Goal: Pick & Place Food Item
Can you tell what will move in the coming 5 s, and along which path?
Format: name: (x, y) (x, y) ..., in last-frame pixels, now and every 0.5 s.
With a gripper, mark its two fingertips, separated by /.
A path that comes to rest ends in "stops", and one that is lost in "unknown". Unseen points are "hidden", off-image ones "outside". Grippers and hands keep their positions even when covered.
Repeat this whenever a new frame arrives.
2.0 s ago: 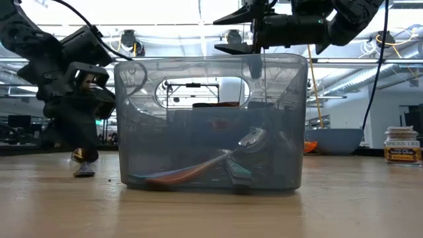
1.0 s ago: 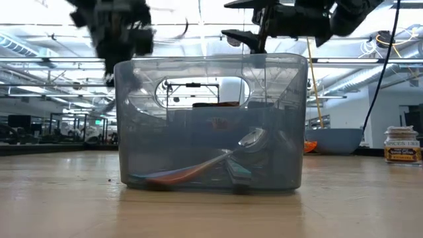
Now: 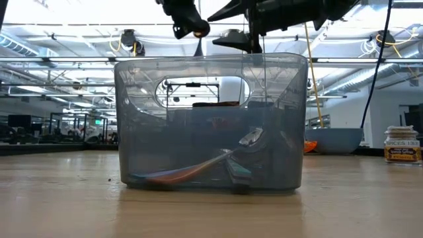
iridescent spoon: (200, 38) (209, 37) (214, 35) (217, 29) (223, 22) (236, 16) (236, 13) (235, 9) (232, 5) (228, 6) (227, 6)
robot's left gripper: (203, 29)/(203, 28) (208, 27)/(208, 26) (211, 24)/(211, 23) (209, 26)/(208, 17) (175, 27)/(175, 11) (202, 3)/outside (227, 16)/outside (233, 17)/outside (234, 17)/outside (234, 17)/(234, 11) (234, 11)/(234, 11)
robot's right gripper: (213, 17)/(217, 37) (214, 20)/(216, 35) (215, 28)/(216, 29) (215, 28)/(215, 28) (228, 15)/(228, 15) (242, 9)/(242, 9) (241, 4)/(241, 4) (240, 3)/(240, 3) outside (235, 0)/(235, 0) outside/(235, 3)

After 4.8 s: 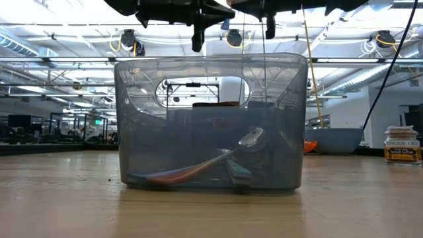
iridescent spoon: (228, 8) (226, 2) hidden hidden (239, 4) (227, 38) (214, 73) (207, 98) (209, 108) (211, 119) (204, 138)
robot's left gripper: (234, 13)/(234, 12) (233, 3)/(233, 2) outside outside (250, 5)/(251, 3) (220, 74)/(221, 73) (217, 99)/(217, 98) (220, 120)/(220, 119) (224, 125)/(226, 124) (226, 126)/(227, 125) (223, 129)/(235, 121)
robot's right gripper: (235, 1)/(235, 2) outside outside outside outside/(296, 16) outside/(301, 17) outside/(300, 17) outside/(299, 23) stops

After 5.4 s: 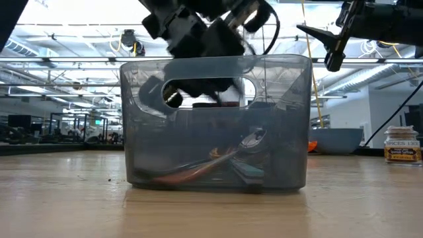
robot's left gripper: (224, 104)/(238, 92) outside outside (163, 30)/(168, 24) (98, 63)/(95, 53) (47, 54)/(34, 40) outside outside outside outside outside
robot's right gripper: outside/(299, 22) (305, 4)/(298, 29) (304, 10)/(298, 34) (297, 40)/(297, 60) (292, 47)/(293, 65) (291, 42)/(291, 61) (297, 32)/(295, 54) (309, 18)/(305, 44) (308, 21)/(305, 46) (306, 25)/(304, 48) (305, 26)/(303, 49)

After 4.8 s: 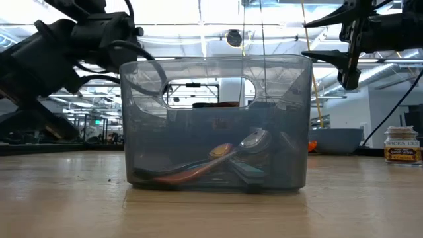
yellow and white snack bag: hidden hidden hidden hidden hidden (124, 32) (157, 4) (177, 7) (184, 16) (191, 17) (202, 17)
robot's left gripper: outside outside outside outside (51, 38)/(51, 38) outside outside outside outside outside outside
robot's right gripper: (306, 25)/(304, 48) (305, 27)/(303, 50) (305, 27)/(303, 50) (305, 27)/(303, 50) (308, 15)/(303, 39) outside outside outside outside outside outside

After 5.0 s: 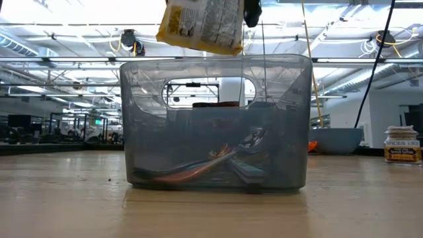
yellow and white snack bag: (202, 17) (200, 16) (200, 17) (215, 33) (219, 50) (218, 64) (218, 79) (217, 92) (216, 105) (215, 115) (217, 122)
robot's right gripper: outside outside outside outside (228, 21)/(228, 21) (217, 39)/(217, 39) (220, 60)/(220, 60) (217, 72)/(217, 72) (215, 84)/(215, 84) (215, 91)/(215, 91) (216, 99)/(216, 99)

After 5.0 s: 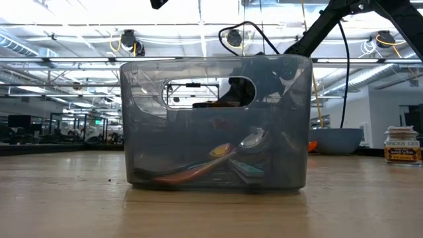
robot's left gripper: outside outside outside outside (174, 13)/(174, 1) (172, 11)/outside (173, 15)/(174, 2) (180, 16)/(182, 3) (182, 16)/(184, 3) (182, 16)/(184, 3) (177, 22)/(178, 9)
robot's right gripper: (216, 99)/(216, 99) (214, 93)/(214, 96) (215, 69)/(215, 77) (231, 17)/(230, 25) (252, 33)/(253, 44) (270, 76)/(272, 90) (277, 97)/(279, 104) (272, 106)/(275, 112) (265, 108)/(269, 114) (266, 109)/(269, 114) (253, 70)/(256, 76)

